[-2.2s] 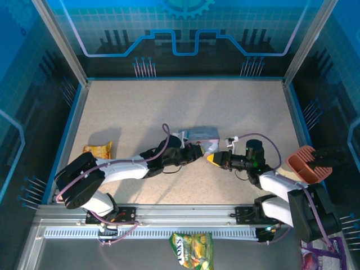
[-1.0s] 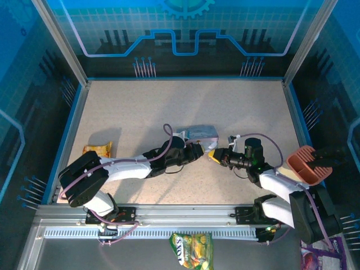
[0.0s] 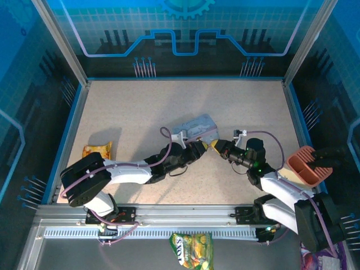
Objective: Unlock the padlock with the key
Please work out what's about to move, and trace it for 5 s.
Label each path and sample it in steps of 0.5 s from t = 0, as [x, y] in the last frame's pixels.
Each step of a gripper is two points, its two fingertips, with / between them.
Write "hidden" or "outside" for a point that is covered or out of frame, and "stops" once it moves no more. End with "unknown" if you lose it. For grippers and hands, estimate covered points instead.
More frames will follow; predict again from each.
light blue tin box: [198, 134] [199, 134] [201, 136] [202, 137] [203, 138] [192, 143] [184, 147] [183, 150] [183, 150] [186, 150] [193, 149]
small padlock: [204, 145] [204, 145] [204, 146] [205, 146] [206, 147] [195, 151] [187, 154] [185, 158] [185, 159] [186, 161] [189, 164]
small metal key: [211, 145] [212, 144] [212, 146] [212, 148] [209, 150] [200, 156] [192, 161] [189, 165] [188, 167] [189, 169] [190, 172]
robot's left gripper: [206, 147]/[207, 146] [206, 146]/[207, 145] [207, 147]/[208, 147] [208, 147]/[209, 147] [208, 149]/[209, 148] [195, 152]/[197, 151] [188, 157]/[190, 157] [186, 161]/[187, 161] [186, 163]/[187, 162] [185, 163]/[187, 162] [185, 160]/[189, 159]
robot's right gripper: [212, 143]/[212, 144] [213, 143]/[213, 143] [214, 146]/[214, 146] [212, 148]/[212, 148] [211, 149]/[213, 152] [211, 160]/[215, 159] [198, 171]/[202, 166] [190, 170]/[194, 164] [188, 166]/[190, 163] [188, 167]/[188, 166] [190, 168]/[190, 168]

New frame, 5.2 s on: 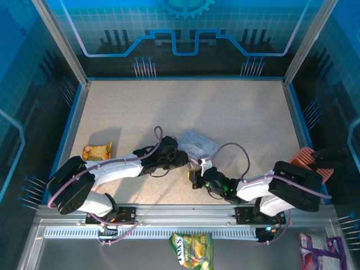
light blue tin box: [196, 149] [198, 150] [199, 148] [200, 146] [199, 143] [199, 141] [200, 140] [199, 139] [198, 138] stops
small padlock: [190, 166] [190, 166] [192, 165] [194, 163] [196, 161] [198, 159] [204, 155] [207, 153] [208, 150] [208, 148] [212, 143]
small metal key: [191, 173] [192, 173] [193, 172] [195, 170] [196, 169] [198, 167] [203, 164] [205, 161] [206, 158] [206, 155] [209, 151]
robot's left gripper: [181, 161]/[187, 159] [164, 153]/[177, 149] [169, 143]/[184, 141] [170, 141]/[184, 139] [169, 143]/[183, 140] [168, 143]/[182, 140] [171, 148]/[185, 144] [172, 150]/[186, 145] [172, 150]/[186, 145] stops
robot's right gripper: [190, 172]/[190, 172] [190, 172]/[190, 172] [191, 174]/[199, 174] [197, 165]/[206, 164] [197, 165]/[202, 164] [200, 163]/[201, 163] [205, 159]/[206, 159] [208, 158]/[209, 158] [208, 153]/[209, 153] [209, 151]/[210, 152] [213, 146]/[213, 147]

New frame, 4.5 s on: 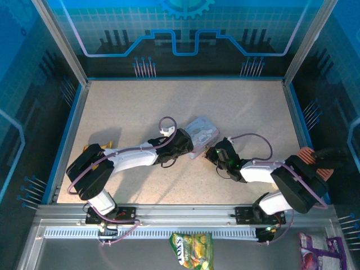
small padlock: [208, 148] [212, 143] [215, 147] [218, 151] [221, 155] [223, 161] [223, 168] [224, 171] stops
small metal key: [206, 155] [209, 151] [213, 155] [218, 159] [222, 163] [224, 170] [224, 177] stops
robot's left gripper: [174, 150]/[188, 145] [174, 150]/[188, 145] [174, 150]/[189, 145] [163, 146]/[180, 145] [135, 155]/[154, 153] [128, 159]/[147, 157] [128, 159]/[147, 157] [128, 160]/[147, 158] [125, 150]/[147, 150] [125, 127]/[147, 130] [114, 133]/[135, 134]
robot's right gripper: [209, 151]/[210, 152] [213, 147]/[213, 147] [217, 149]/[217, 149] [217, 149]/[218, 149] [224, 160]/[225, 160] [225, 165]/[226, 165] [224, 173]/[226, 173] [222, 171]/[229, 172] [227, 147]/[234, 147] [228, 128]/[242, 122] [230, 132]/[245, 128]

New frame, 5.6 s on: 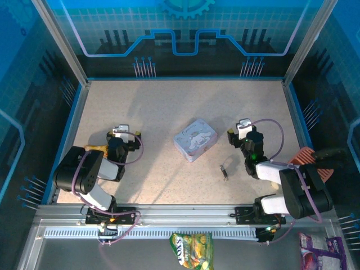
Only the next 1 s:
robot's left gripper: [117, 131]/[136, 132] [116, 125]/[135, 124] [116, 125]/[135, 125]

